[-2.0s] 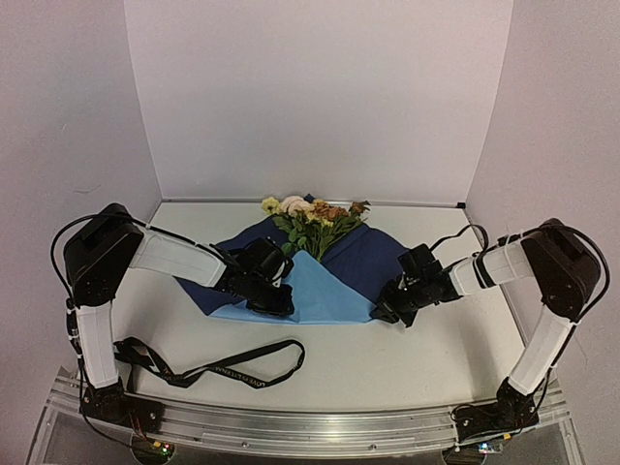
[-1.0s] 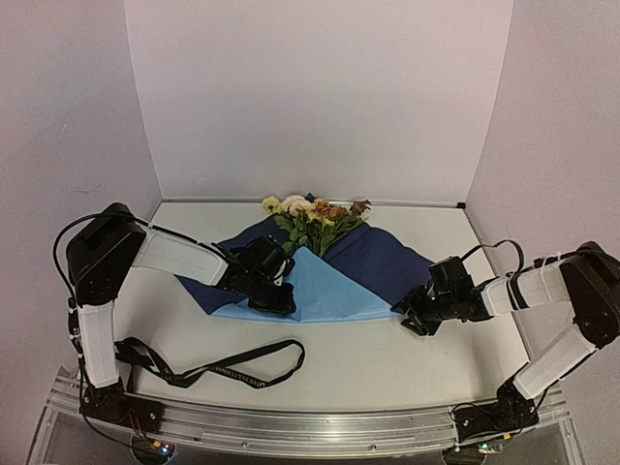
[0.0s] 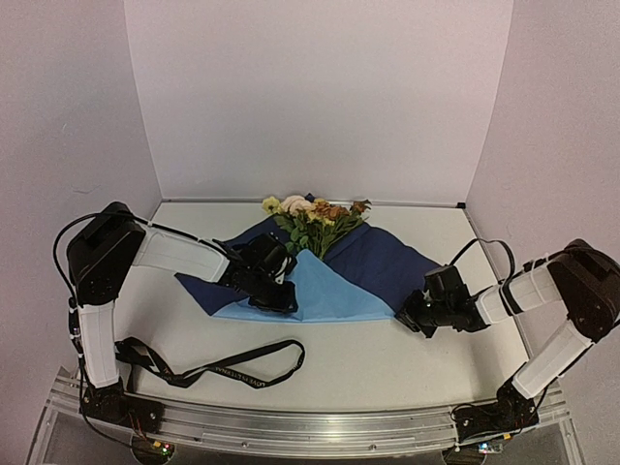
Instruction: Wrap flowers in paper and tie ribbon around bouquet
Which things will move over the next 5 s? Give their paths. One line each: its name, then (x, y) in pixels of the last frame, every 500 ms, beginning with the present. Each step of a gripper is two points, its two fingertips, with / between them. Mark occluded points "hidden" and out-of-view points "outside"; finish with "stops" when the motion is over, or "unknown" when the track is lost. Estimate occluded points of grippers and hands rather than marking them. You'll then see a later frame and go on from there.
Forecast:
blue wrapping paper: (308, 274) (315, 281) (324, 290) (331, 295) (332, 295) (330, 290) (327, 290) (329, 292) (333, 295) (334, 297) (321, 295)
bunch of flowers: (316, 230) (322, 236) (329, 241) (335, 246) stops
left gripper: (295, 312)/(297, 307) (323, 313)/(326, 308) (356, 340)/(360, 336) (355, 349)/(363, 345) (352, 356)/(361, 352) (352, 357)/(361, 354) (347, 342)/(356, 337) (330, 335)/(338, 330) (308, 339)/(315, 334) (292, 338)/(297, 333) (291, 316)/(295, 312)
right gripper: (394, 315)/(398, 319) (406, 322)/(408, 325) (418, 330)/(421, 334) (424, 336)/(427, 339) (423, 327)/(426, 331) (407, 306)/(410, 311) (404, 310)/(407, 314) (409, 313)/(412, 317) (415, 314)/(418, 318) (412, 315)/(415, 319) (377, 316)/(380, 320)

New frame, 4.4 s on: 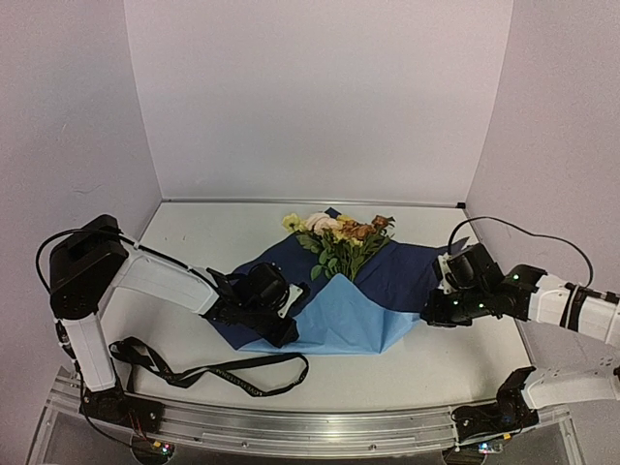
blue wrapping paper: (336, 297) (324, 296) (311, 294) (301, 293) stops
left gripper: (292, 342)/(297, 337) (291, 321)/(296, 316) (291, 299)/(294, 295) (291, 282)/(293, 278) (295, 283)/(297, 279) (298, 284)/(301, 280) (301, 284)/(303, 280) (295, 281)/(298, 277) (289, 277)/(292, 273) (283, 288)/(286, 284) (276, 311)/(279, 308)
right gripper: (419, 315)/(422, 319) (384, 316)/(387, 320) (349, 317)/(352, 321) (320, 318)/(325, 322) (319, 319)/(327, 324) (318, 321)/(329, 326) (318, 323)/(331, 328) (326, 330)/(336, 335) (335, 338)/(341, 342) (333, 340)/(337, 344) (320, 339)/(326, 343)

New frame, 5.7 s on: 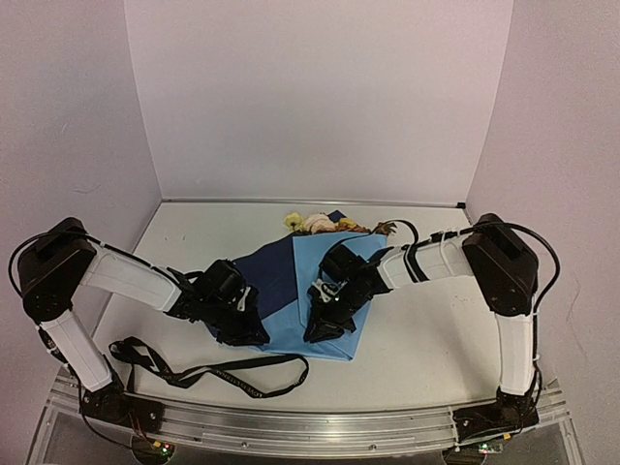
left gripper: (266, 343)/(269, 339) (265, 342)/(268, 338) (263, 342)/(266, 338) (260, 341)/(263, 337) (242, 340)/(247, 334) (223, 339)/(231, 331) (216, 337)/(223, 330) (221, 323)/(224, 319) (223, 312)/(225, 308) stops
right gripper: (304, 338)/(311, 342) (302, 337)/(309, 341) (299, 336)/(306, 339) (297, 335)/(304, 338) (297, 335)/(303, 339) (296, 335)/(303, 339) (295, 335)/(302, 339) (295, 335)/(302, 339) (292, 336)/(299, 340) (286, 337)/(292, 341) (282, 341)/(289, 345)

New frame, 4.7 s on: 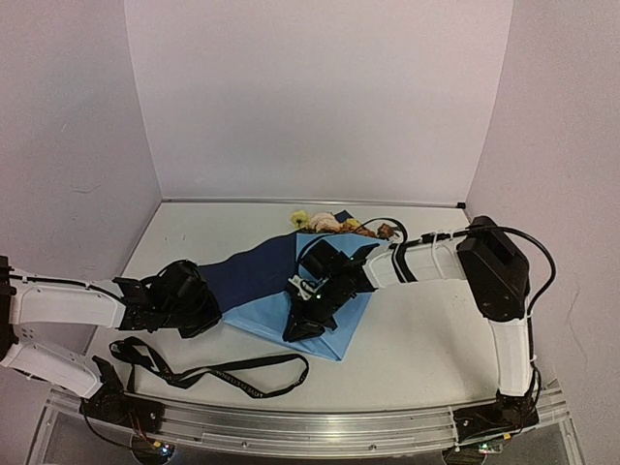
blue wrapping paper: (301, 290) (300, 288) (311, 285) (313, 285) (314, 285) (319, 286) (323, 286) (326, 287) (326, 287) (319, 287) (313, 290)
bunch of flowers: (339, 248) (339, 248) (339, 248) (339, 248) (338, 248) (338, 250) (338, 252) (338, 253) (338, 253) (332, 253) (326, 254)
left gripper: (220, 319)/(222, 315) (224, 313)/(225, 309) (260, 289)/(261, 284) (261, 290)/(262, 285) (282, 289)/(283, 285) (302, 304)/(305, 300) (322, 320)/(326, 315) (337, 331)/(342, 326) (337, 331)/(342, 326) (312, 306)/(316, 301) (288, 285)/(291, 281)
right gripper: (283, 338)/(290, 342) (282, 343)/(289, 347) (283, 344)/(289, 347) (287, 346)/(293, 349) (315, 318)/(321, 322) (334, 308)/(344, 315) (352, 297)/(366, 308) (365, 291)/(380, 302) (359, 294)/(369, 301) (352, 289)/(360, 294) (348, 287)/(354, 290)

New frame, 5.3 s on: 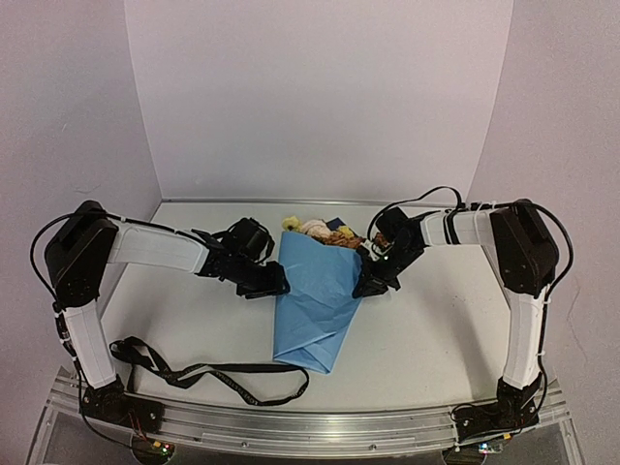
blue wrapping paper: (316, 295) (325, 299) (327, 299) (326, 299) (326, 300) (326, 300) (333, 303) stops
left gripper: (288, 293)/(290, 289) (297, 302)/(299, 298) (299, 307)/(301, 303) (299, 309)/(300, 305) (303, 327)/(306, 323) (310, 351)/(314, 347) (325, 370)/(329, 366) (329, 369)/(333, 366) (329, 362)/(333, 358) (313, 340)/(319, 335) (297, 318)/(305, 311)
right gripper: (353, 294)/(357, 297) (360, 295)/(369, 299) (354, 309)/(364, 312) (342, 329)/(348, 332) (338, 335)/(344, 338) (337, 337)/(343, 340) (339, 339)/(344, 342) (342, 349)/(348, 353) stops

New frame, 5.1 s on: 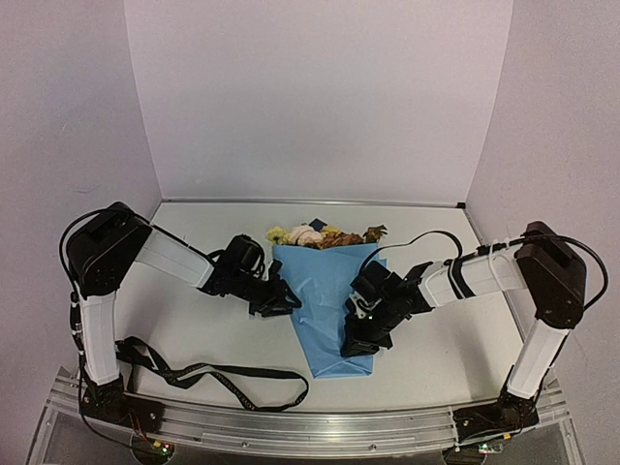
left gripper: (293, 312)/(301, 305) (289, 293)/(298, 287) (288, 284)/(296, 278) (289, 282)/(296, 276) (279, 263)/(287, 256) (266, 274)/(277, 267) (253, 309)/(268, 302) (218, 344)/(244, 331) (186, 375)/(222, 356) (180, 377)/(218, 360) (174, 379)/(214, 364)
right gripper: (341, 354)/(346, 357) (340, 354)/(345, 357) (339, 355)/(345, 358) (338, 355)/(344, 358) (336, 352)/(341, 355) (342, 344)/(348, 347) (354, 334)/(360, 337) (356, 332)/(362, 335) stops

